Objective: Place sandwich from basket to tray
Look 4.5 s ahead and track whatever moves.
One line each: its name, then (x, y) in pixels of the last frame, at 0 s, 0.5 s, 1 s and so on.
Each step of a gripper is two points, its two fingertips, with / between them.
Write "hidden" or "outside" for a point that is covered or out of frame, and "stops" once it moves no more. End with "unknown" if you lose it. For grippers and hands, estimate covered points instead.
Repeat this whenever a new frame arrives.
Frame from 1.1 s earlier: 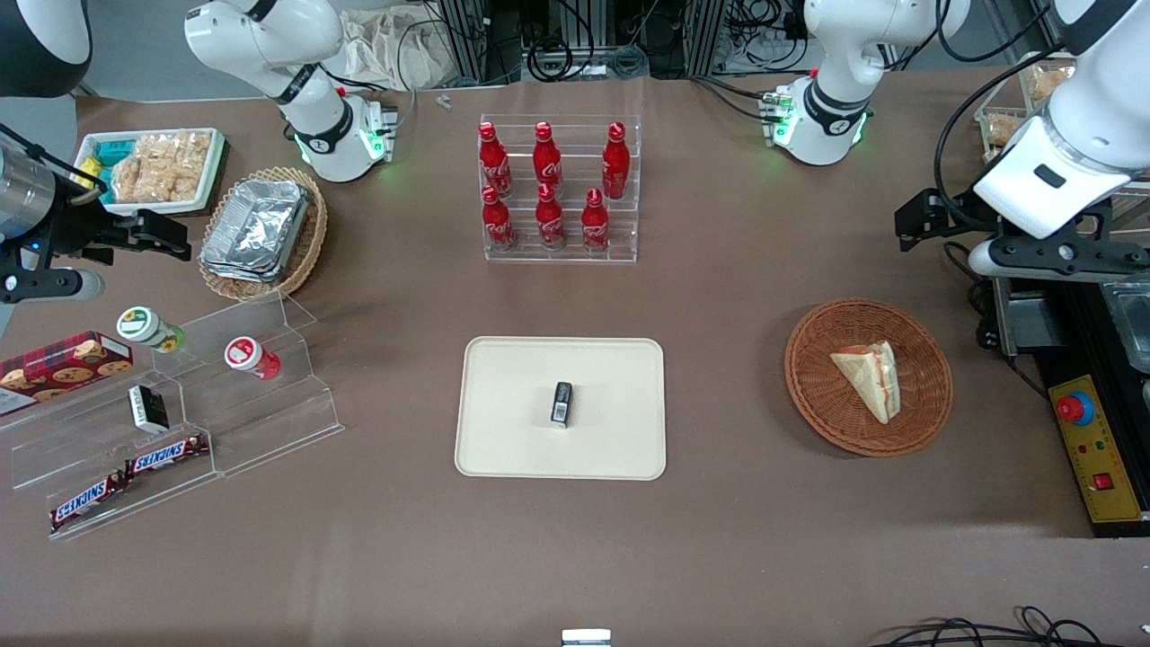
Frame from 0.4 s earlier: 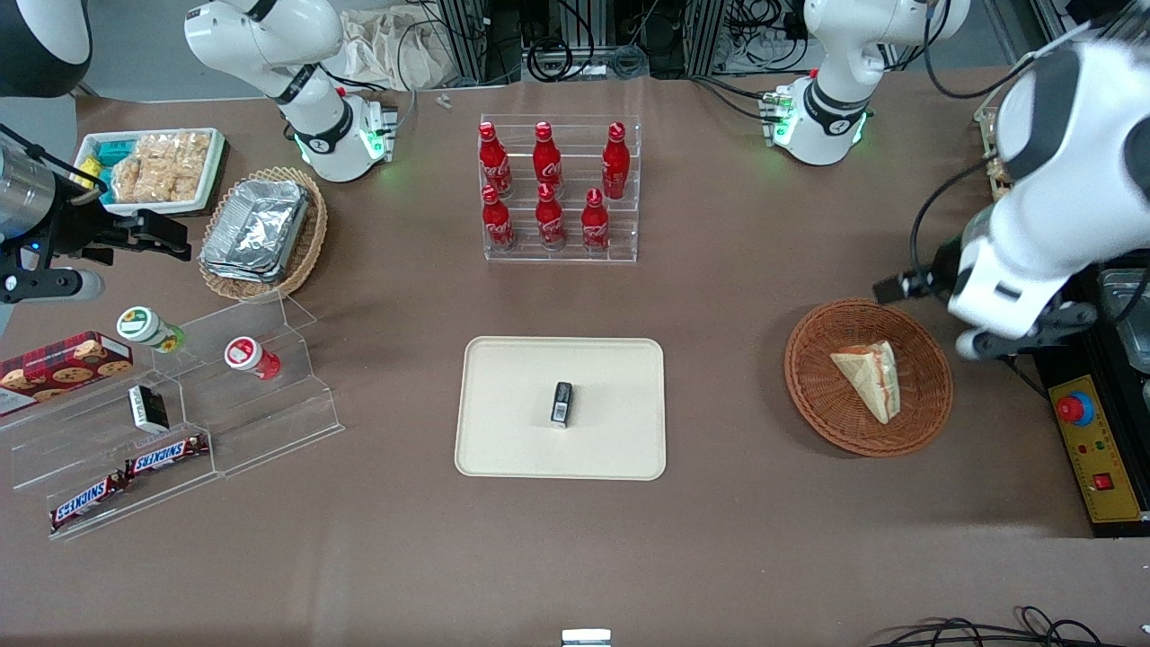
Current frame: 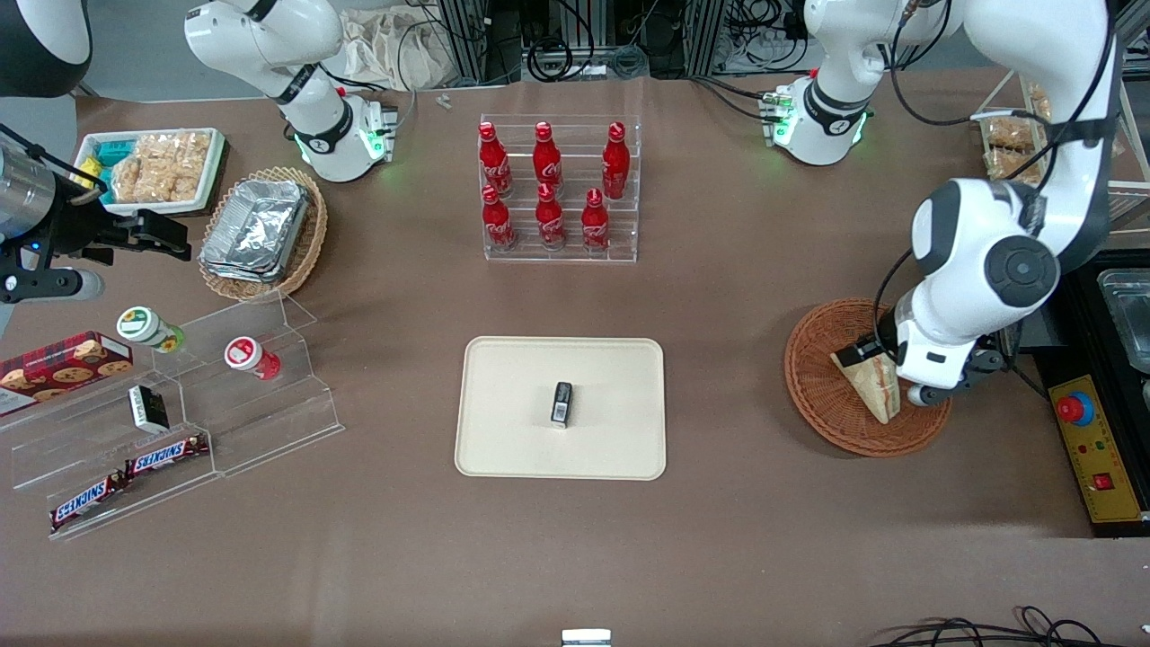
triangular sandwich: (871, 379) (871, 379) (871, 379) (884, 377) (807, 355) (670, 374) (641, 399) stops
gripper: (851, 363)/(897, 337) (864, 377)/(906, 350) (853, 384)/(888, 360) (883, 373)/(897, 363) (812, 345)/(823, 342) (671, 349)/(682, 350) (645, 385)/(654, 387) (630, 397)/(663, 400) (677, 372)/(735, 368) (819, 301)/(888, 302)

